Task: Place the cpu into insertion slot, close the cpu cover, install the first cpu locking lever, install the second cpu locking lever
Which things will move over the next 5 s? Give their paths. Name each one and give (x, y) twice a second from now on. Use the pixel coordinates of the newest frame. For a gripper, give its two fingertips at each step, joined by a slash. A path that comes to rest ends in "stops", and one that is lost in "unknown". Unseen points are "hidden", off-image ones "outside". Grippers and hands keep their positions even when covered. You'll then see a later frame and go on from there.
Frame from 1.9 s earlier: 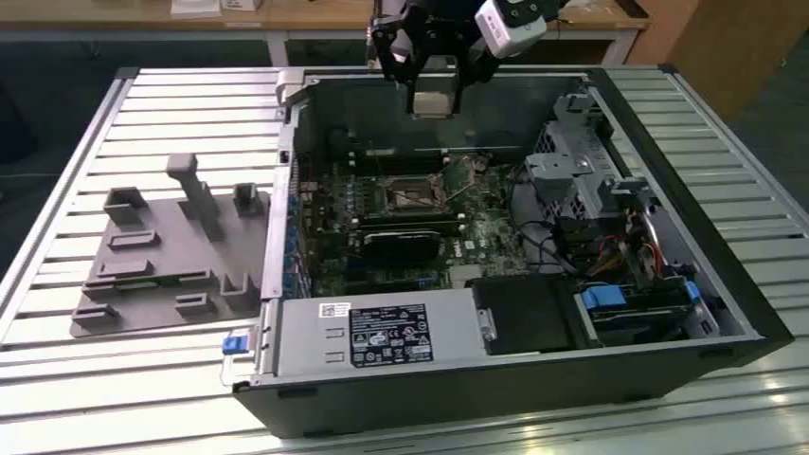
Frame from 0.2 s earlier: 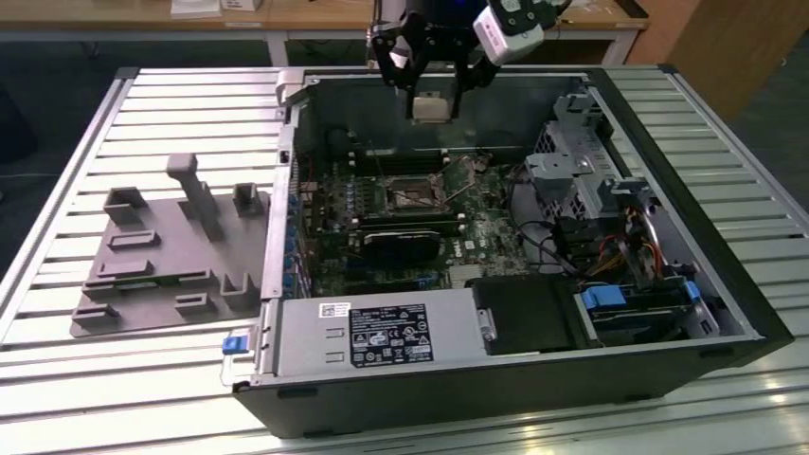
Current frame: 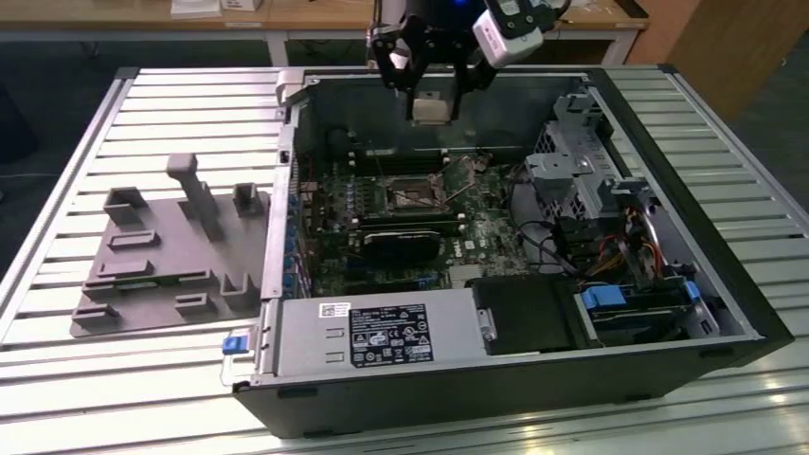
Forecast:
square silver cpu: (430, 111) (430, 116) (429, 122) (428, 127) (428, 132) (427, 137) (426, 143) (426, 147) (426, 150) stops
gripper: (448, 125)/(411, 125) (447, 130)/(411, 130) (445, 135)/(410, 135) (444, 141)/(409, 141) (443, 146)/(408, 146) (441, 151)/(407, 152) (442, 156)/(408, 154) (443, 159)/(409, 155) (443, 162)/(410, 156) (444, 166)/(411, 158) (444, 170)/(412, 160)

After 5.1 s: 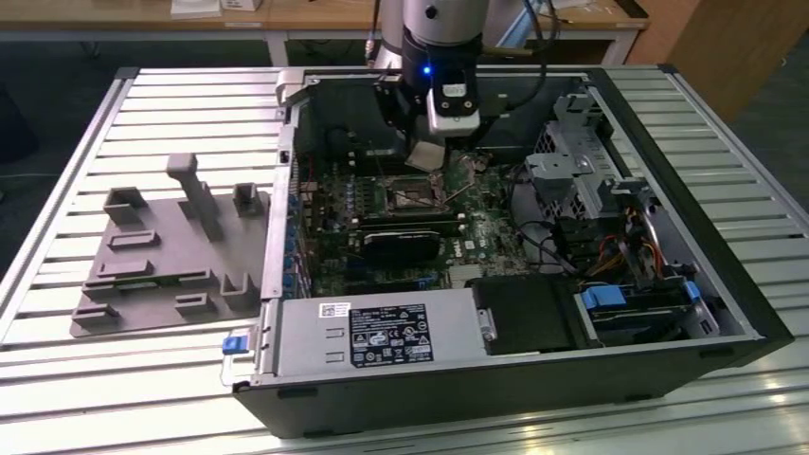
square silver cpu: (426, 157) (426, 159) (426, 161) (426, 162) (427, 164) (427, 166) (427, 167) (429, 169) stops
gripper: (444, 171)/(413, 161) (444, 175)/(414, 163) (444, 179)/(415, 165) (444, 181)/(417, 165) (444, 184)/(419, 166) (443, 186)/(420, 168) (443, 189)/(422, 169) (442, 191)/(424, 170) (441, 194)/(426, 171) stops

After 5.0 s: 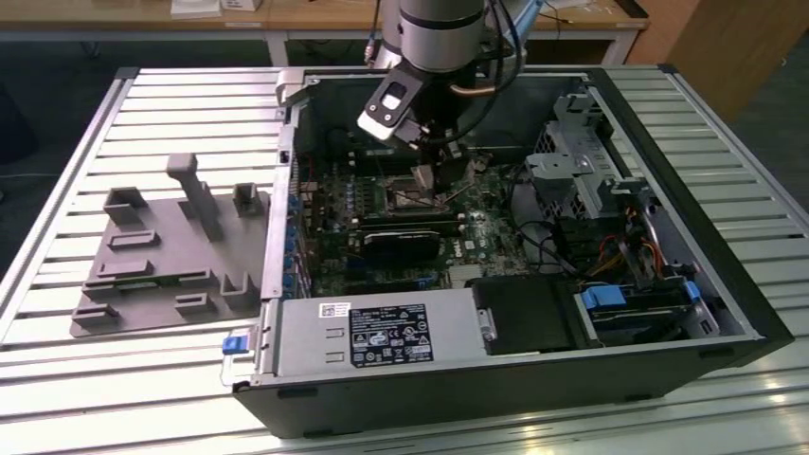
gripper: (439, 198)/(428, 174) (437, 199)/(428, 175) (435, 198)/(427, 175) (434, 196)/(426, 173) (432, 194)/(425, 171) (430, 195)/(424, 172) (428, 196)/(423, 173) (425, 197)/(420, 174) (423, 198)/(418, 176) (420, 200)/(416, 178) (419, 203)/(415, 181)

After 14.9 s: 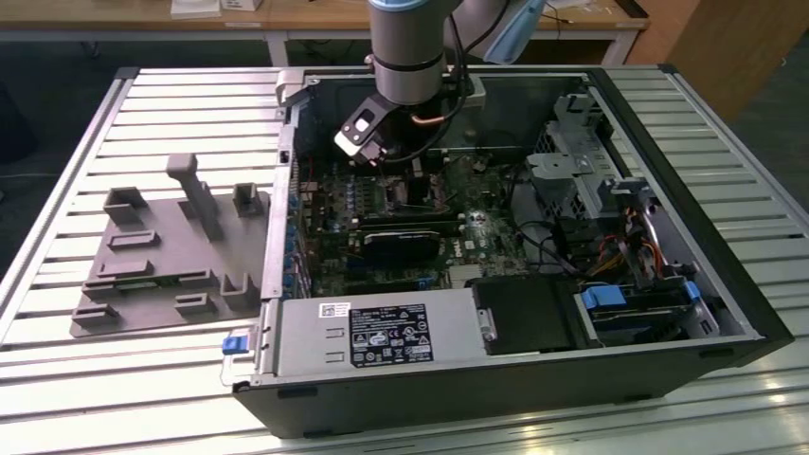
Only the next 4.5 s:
gripper: (414, 210)/(410, 188) (415, 211)/(410, 186) (414, 211)/(410, 186) (415, 210)/(410, 185) (415, 206)/(410, 181) (415, 205)/(410, 180) (415, 204)/(410, 180) (414, 199)/(412, 187) (414, 196)/(412, 190) (413, 193)/(413, 193)

